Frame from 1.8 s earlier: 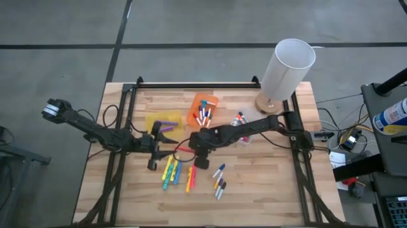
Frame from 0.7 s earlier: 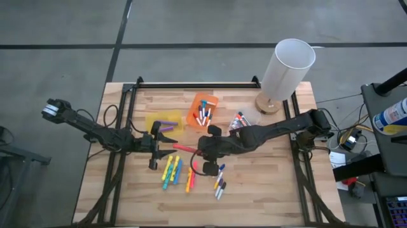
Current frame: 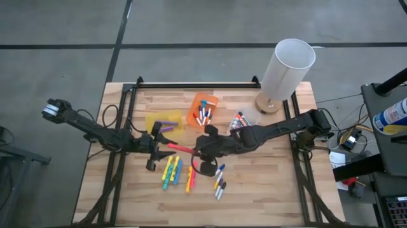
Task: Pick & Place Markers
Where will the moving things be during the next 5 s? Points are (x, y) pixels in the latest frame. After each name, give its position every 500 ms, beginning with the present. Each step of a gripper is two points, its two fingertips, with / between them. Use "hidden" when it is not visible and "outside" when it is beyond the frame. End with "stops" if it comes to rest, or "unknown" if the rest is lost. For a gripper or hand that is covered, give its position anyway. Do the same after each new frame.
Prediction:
red highlighter: (181, 148) (179, 147) (177, 145) (177, 143) (170, 130) (159, 123) hidden (167, 125) stops
robot's left gripper: (177, 144)/(176, 151) (178, 144)/(177, 151) (178, 145)/(177, 150) (178, 146)/(178, 148) (169, 122)/(171, 123) (161, 120)/(163, 121) (160, 122)/(161, 123) (163, 122)/(166, 125) (169, 123)/(172, 127) (185, 140)/(186, 145) (178, 158)/(175, 164)
robot's right gripper: (193, 154)/(193, 151) (190, 152)/(190, 149) (188, 151)/(188, 148) (190, 154)/(191, 146) (201, 159)/(203, 148) (201, 161)/(203, 151) (201, 163)/(203, 152) (202, 163)/(204, 153) (204, 164)/(206, 153) (198, 167)/(196, 157) (197, 168)/(194, 159)

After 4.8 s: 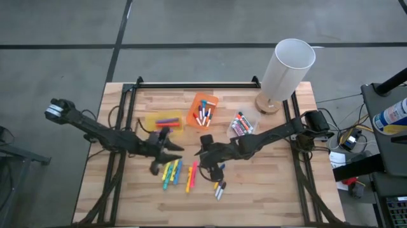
pink highlighter: (193, 175) (193, 175) (193, 175) (193, 175) (192, 175) (194, 174) (198, 166) (194, 157) (191, 155) (188, 152) (187, 151)
orange highlighter: (189, 180) (189, 180) (187, 180) (183, 179) (179, 178) (182, 179) (187, 180) stops
robot's left gripper: (184, 149)/(183, 155) (174, 165)/(169, 171) (172, 165)/(167, 171) (172, 165)/(167, 170) (173, 165)/(169, 170) (179, 157)/(176, 163) (181, 152)/(180, 158) (182, 149)/(181, 155) (183, 147)/(182, 153) stops
robot's right gripper: (198, 166)/(195, 156) (193, 171)/(189, 162) (197, 175)/(192, 168) (199, 176)/(194, 169) (198, 175)/(198, 173) (200, 176)/(200, 175) (202, 167)/(202, 165) (199, 160)/(199, 158) (194, 158)/(195, 155) (193, 155)/(193, 152) (193, 154)/(193, 152)

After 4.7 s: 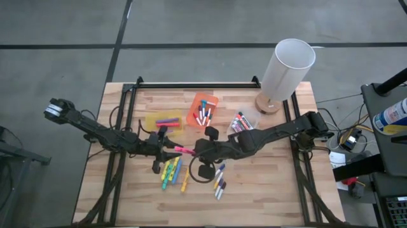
pink highlighter: (187, 151) (187, 151) (186, 146) (185, 134) (184, 133) (181, 131) (175, 131) (172, 130) stops
pink highlighter cap: hidden hidden (197, 148) (185, 156) hidden (174, 139) (177, 138) (177, 137) (175, 138) (174, 138) hidden
robot's left gripper: (183, 148)/(182, 154) (183, 149)/(182, 151) (182, 143)/(182, 146) (178, 133)/(179, 136) (178, 133)/(179, 135) (175, 130)/(175, 133) (167, 128)/(167, 131) (165, 127)/(164, 130) stops
robot's right gripper: (193, 154)/(193, 152) (193, 155)/(194, 151) (198, 161)/(200, 150) (199, 160)/(202, 150) (199, 162)/(202, 151) (189, 159)/(193, 150) (183, 150)/(189, 142) (175, 144)/(182, 139) (172, 141)/(179, 135) (176, 139)/(180, 136) (179, 143)/(179, 143)

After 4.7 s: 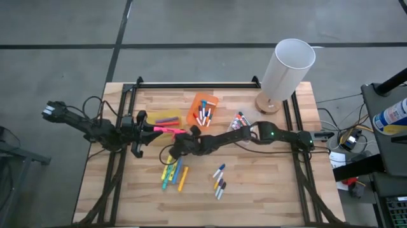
robot's right gripper: (177, 139)/(178, 138) (179, 147)/(179, 146) (173, 154)/(174, 148) (171, 153)/(171, 146) (172, 152)/(171, 145) (173, 153)/(172, 148) (175, 152)/(175, 150) (196, 166)/(196, 164) (207, 173)/(205, 169) (212, 169)/(207, 163) (209, 179)/(206, 172)

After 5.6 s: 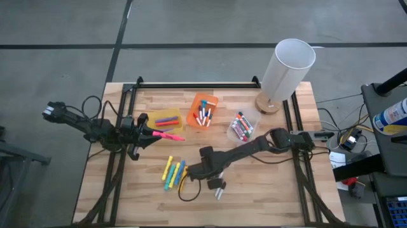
pink highlighter cap: hidden hidden hidden hidden hidden (160, 180) (175, 176) (179, 174) hidden hidden hidden
robot's right gripper: (209, 172)/(208, 165) (209, 172)/(207, 165) (208, 171)/(207, 166) (209, 171)/(209, 169) (208, 171)/(207, 169) (205, 157)/(205, 157) (201, 169)/(201, 166) (188, 176)/(187, 168) (175, 174)/(177, 169) (174, 178)/(176, 173) (183, 176)/(184, 171)

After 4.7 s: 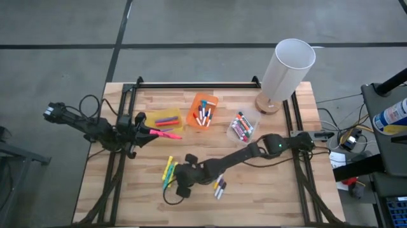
pink highlighter: (166, 135) (166, 135) (167, 135) (167, 136) (167, 136) (167, 136) (168, 136) (168, 137) (166, 136) (158, 130) (149, 125)
robot's left gripper: (159, 131)/(158, 134) (159, 132)/(158, 134) (159, 132)/(159, 134) (160, 133)/(159, 135) (160, 132)/(159, 135) (160, 133)/(160, 135) (160, 133)/(160, 135) (160, 133)/(160, 136) (161, 133)/(160, 136) (157, 130)/(156, 132) (151, 126)/(150, 129)
robot's right gripper: (176, 177)/(178, 172) (185, 175)/(186, 170) (200, 183)/(202, 179) (203, 185)/(207, 181) (203, 184)/(206, 180) (202, 178)/(201, 171) (200, 172)/(199, 165) (199, 171)/(199, 167) (199, 171)/(199, 169) (189, 169)/(189, 167) (181, 163)/(182, 161)

